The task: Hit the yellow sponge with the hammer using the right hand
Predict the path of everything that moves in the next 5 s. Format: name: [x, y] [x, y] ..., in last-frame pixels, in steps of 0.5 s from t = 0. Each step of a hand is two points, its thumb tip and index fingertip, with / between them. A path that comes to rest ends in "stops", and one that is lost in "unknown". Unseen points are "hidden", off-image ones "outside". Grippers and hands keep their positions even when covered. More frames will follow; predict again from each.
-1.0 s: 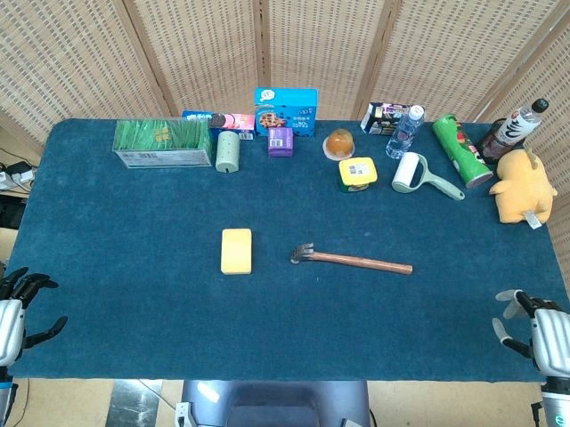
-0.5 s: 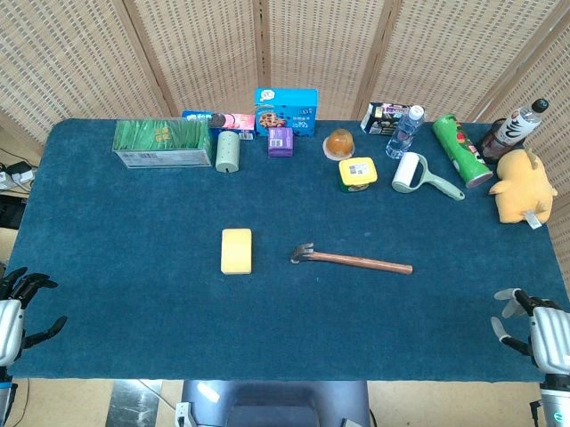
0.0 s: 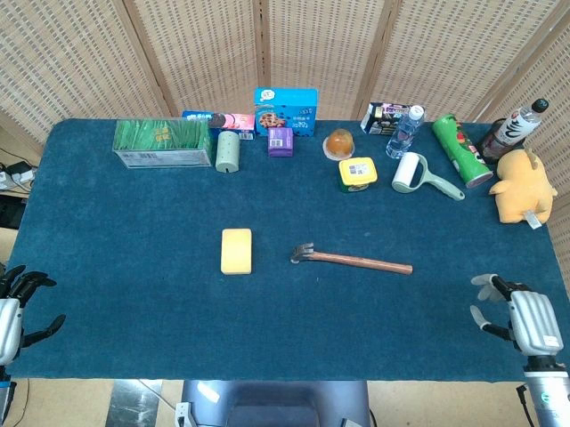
wooden-handled claw hammer: [348, 259] [348, 259] [348, 259] [348, 259] [348, 259] [347, 259] [325, 256] [291, 258] [295, 262] stops
left robot hand: [64, 316]/[56, 284] [63, 313]/[55, 281] [57, 312]/[50, 280] [45, 314]/[37, 282] [33, 317]/[24, 286] [28, 320]/[17, 289] [33, 320]/[23, 288] [24, 324]/[13, 293] [18, 327]/[6, 296] [28, 325]/[19, 293] [30, 325]/[21, 293]
right robot hand: [472, 307]/[472, 281] [425, 285]/[421, 251] [378, 274]/[370, 239] [353, 271]/[345, 240] [338, 265]/[336, 250] [329, 261]/[333, 251] [308, 257]/[316, 249] [276, 260]/[285, 252] [277, 267]/[280, 258] [276, 263]/[282, 254] [278, 262]/[284, 253]

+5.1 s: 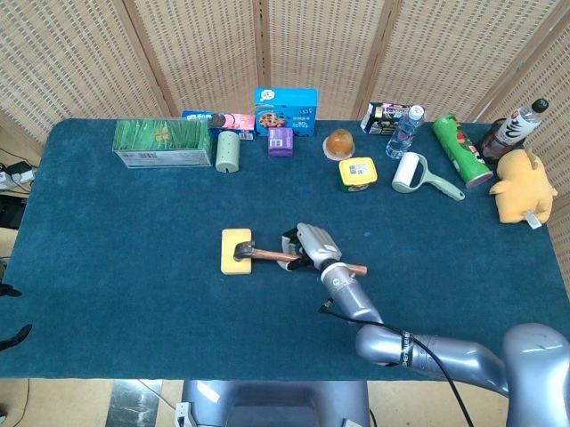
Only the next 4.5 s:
wooden-handled claw hammer: [297, 259] [313, 257] [325, 253] [352, 254] [370, 260] stops
left robot hand: [30, 326]/[21, 294] [25, 326]/[15, 294] [35, 323]/[27, 291] [41, 324]/[34, 292] [44, 326]/[37, 294] [45, 326]/[38, 294] [47, 326]/[41, 294] [46, 326]/[39, 294] [50, 325]/[42, 293] [51, 329]/[43, 298]
right robot hand: [279, 262]/[285, 253] [297, 262]/[298, 252] [305, 256]/[310, 246] [333, 256]/[338, 246] [352, 262]/[355, 252] [355, 264]/[356, 250] [359, 258]/[354, 235] [374, 248]/[375, 238] [426, 268]/[430, 264] [473, 298]/[478, 297]

